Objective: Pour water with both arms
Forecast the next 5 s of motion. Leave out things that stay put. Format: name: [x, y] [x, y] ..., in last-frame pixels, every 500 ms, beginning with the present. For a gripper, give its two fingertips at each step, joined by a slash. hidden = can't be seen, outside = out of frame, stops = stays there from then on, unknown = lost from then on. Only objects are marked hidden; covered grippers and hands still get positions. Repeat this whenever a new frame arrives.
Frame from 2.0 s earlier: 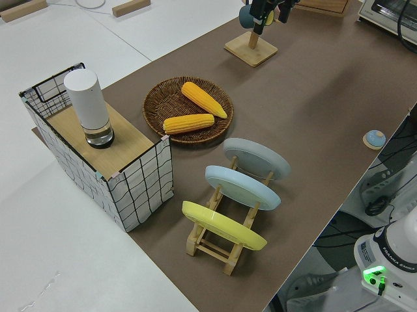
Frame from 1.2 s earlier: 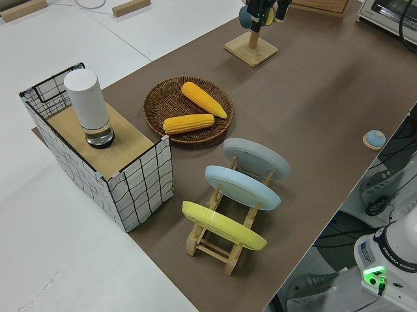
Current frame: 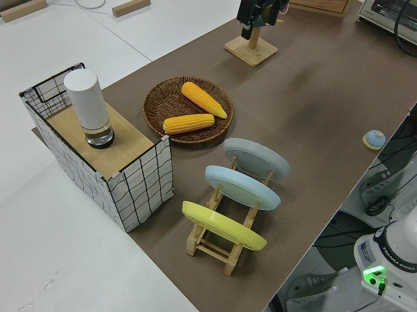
clear bottle with white sleeve: [90, 109] [90, 109] [90, 109] [90, 109] [90, 109] [90, 109] [90, 109] [90, 109] [87, 108] [88, 94] [107, 60]
pink mug: [277, 5] hidden hidden hidden hidden [278, 2] [279, 2] [280, 1] [287, 0] [304, 5] [329, 20]
left gripper: [246, 39]/[271, 25] [212, 72]/[243, 56] [179, 105]/[215, 87] [146, 128]/[187, 108] [116, 131]/[156, 110] [86, 134]/[126, 112] [74, 132]/[113, 110] [71, 128]/[109, 106] [70, 124]/[103, 105] [74, 108]/[103, 91] [94, 72]/[122, 56]

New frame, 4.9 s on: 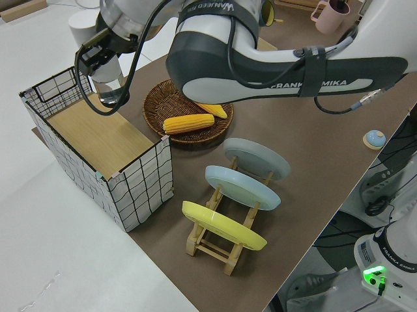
clear bottle with white sleeve: [100, 60] [154, 58] [209, 57] [260, 56] [266, 57] [273, 58] [290, 68] [314, 83] [324, 93] [322, 99] [322, 103]
pink mug: [331, 16] [319, 42] [307, 69] [296, 93] [293, 95] [290, 97] stops
left gripper: [86, 72]/[115, 56] [142, 70]/[168, 55] [199, 68]/[221, 55] [252, 66]/[271, 54] [258, 67]/[277, 55] [265, 68]/[283, 56] [282, 77]/[300, 66] [305, 91]/[322, 80] [315, 100]/[331, 89] [313, 106]/[330, 94] [314, 108]/[330, 96]
right gripper: [339, 9]/[344, 10] [329, 36]/[333, 36] [318, 63]/[322, 62] [307, 87]/[312, 86] [306, 72]/[317, 71] [305, 57]/[323, 56] outside outside outside outside outside

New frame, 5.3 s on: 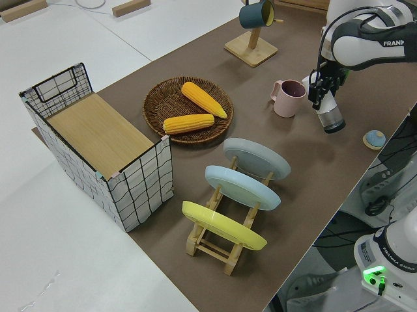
clear bottle with white sleeve: [323, 104] [323, 102] [323, 100] [323, 97] [325, 94] [324, 93] [321, 93] [318, 93] [300, 84] [274, 70] [249, 56]
left gripper: [315, 109]/[331, 97] [315, 108]/[331, 95] [315, 106]/[331, 94] [316, 104]/[332, 91] [317, 101]/[333, 88] [316, 99]/[332, 87] [313, 99]/[329, 87] [310, 99]/[326, 88] [291, 91]/[309, 79] [265, 79]/[284, 67] [239, 66]/[259, 54]

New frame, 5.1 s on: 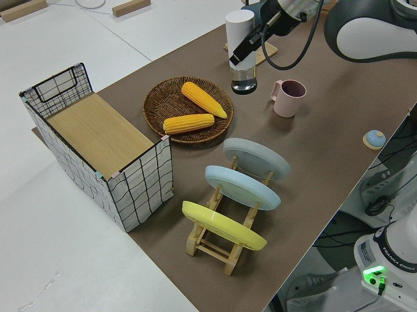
clear bottle with white sleeve: [242, 53] [189, 58] [136, 64] [118, 82] [102, 98] [98, 108] [96, 112] stops
left gripper: [232, 63]/[252, 51] [177, 70]/[201, 56] [123, 77]/[150, 60] [104, 95]/[132, 78] [87, 113]/[117, 95] [83, 123]/[113, 105] [81, 128]/[112, 108] [79, 128]/[115, 107] [78, 128]/[118, 106] [98, 124]/[138, 99] [128, 115]/[165, 88]

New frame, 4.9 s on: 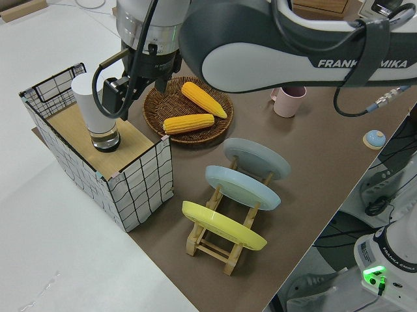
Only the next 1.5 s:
left gripper: [123, 119]/[160, 91] [165, 90]/[199, 67] [207, 61]/[238, 42] [236, 42]/[264, 26]

